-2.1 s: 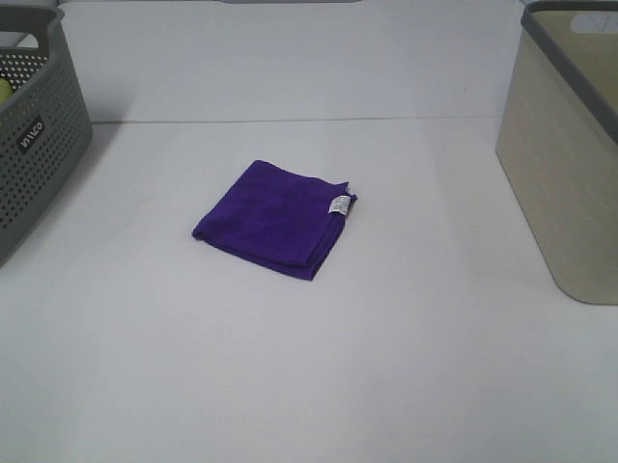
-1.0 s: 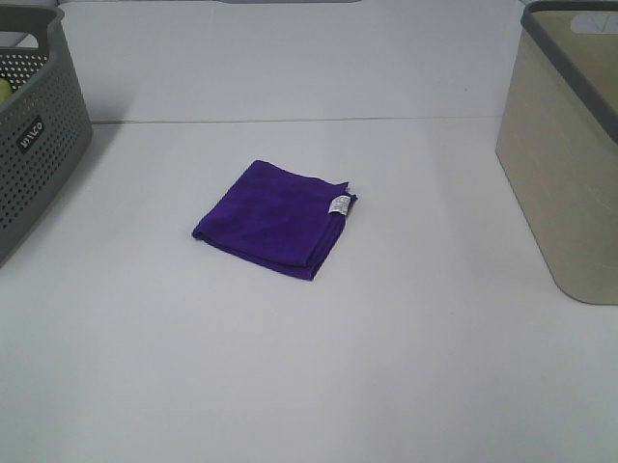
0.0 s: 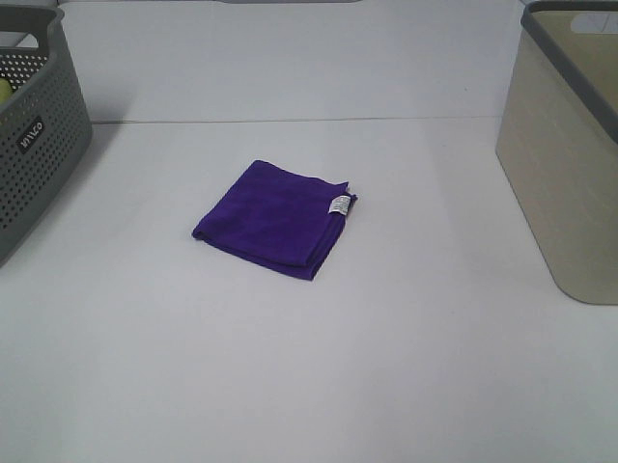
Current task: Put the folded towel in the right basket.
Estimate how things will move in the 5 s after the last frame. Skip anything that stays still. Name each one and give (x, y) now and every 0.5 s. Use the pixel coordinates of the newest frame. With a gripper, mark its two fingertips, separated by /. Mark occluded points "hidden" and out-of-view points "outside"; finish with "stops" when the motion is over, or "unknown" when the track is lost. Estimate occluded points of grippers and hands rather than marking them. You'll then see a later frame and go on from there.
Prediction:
folded purple towel: (275, 219) (275, 219) (275, 219) (275, 219) (275, 219) (275, 219) (275, 219) (275, 219) (274, 219) (273, 219) (239, 210)
black gripper: outside outside outside outside outside (428, 173)/(521, 218) (369, 187)/(451, 232) (319, 196)/(390, 239) (295, 197)/(357, 236) (270, 199)/(325, 234) (269, 222)/(278, 222)

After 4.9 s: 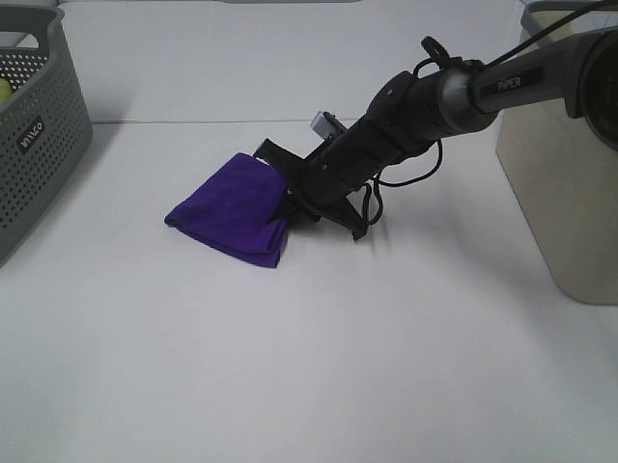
folded purple towel: (238, 209) (241, 213) (287, 158) hidden hidden hidden hidden hidden hidden hidden hidden
black gripper: (268, 222)/(277, 223) (274, 219)/(282, 220) (300, 128)/(310, 129) outside outside outside outside outside outside outside outside

